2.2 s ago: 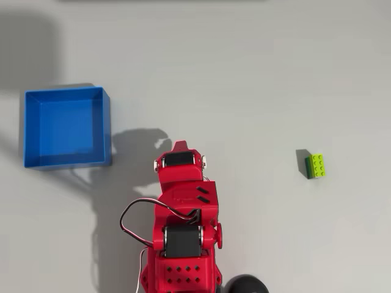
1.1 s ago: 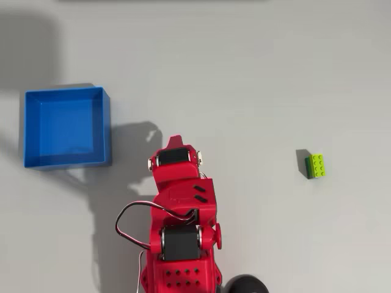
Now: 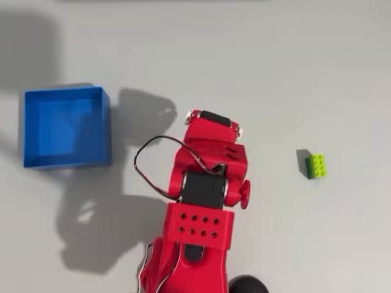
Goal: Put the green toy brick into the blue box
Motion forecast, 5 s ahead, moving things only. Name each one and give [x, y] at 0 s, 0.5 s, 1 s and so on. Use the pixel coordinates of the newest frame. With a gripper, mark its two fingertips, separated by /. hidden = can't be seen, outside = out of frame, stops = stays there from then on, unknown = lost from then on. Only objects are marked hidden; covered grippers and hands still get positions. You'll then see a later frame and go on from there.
red robot gripper: [211, 126]/[210, 131] [262, 130]/[259, 135] [305, 152]/[299, 158] [327, 161]/[308, 175] [334, 162]/[308, 178] [331, 163]/[306, 178] [326, 162]/[307, 175] [318, 162]/[305, 172] [303, 147]/[291, 157] [272, 123]/[264, 134] [199, 96]/[196, 110]

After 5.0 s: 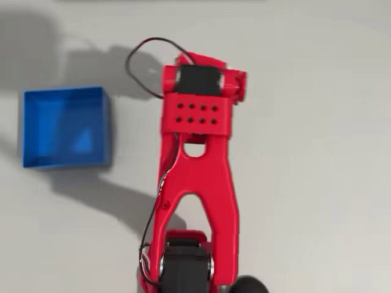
red robot gripper: [199, 96]/[196, 110] [123, 105]/[126, 118] [81, 117]/[89, 129] [67, 124]/[76, 135] [63, 120]/[75, 139] [93, 113]/[102, 129] [124, 105]/[129, 118] [155, 98]/[156, 108] [175, 105]/[175, 113] [185, 115]/[186, 120] [182, 126]/[182, 132]

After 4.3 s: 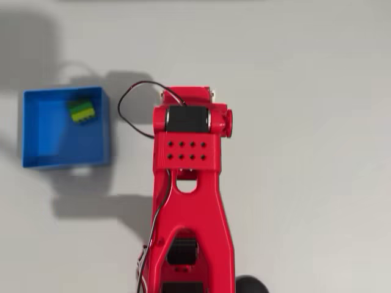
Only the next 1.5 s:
red robot gripper: [187, 110]/[187, 115] [183, 122]/[183, 127] [180, 133]/[180, 139] [176, 145]/[177, 150]

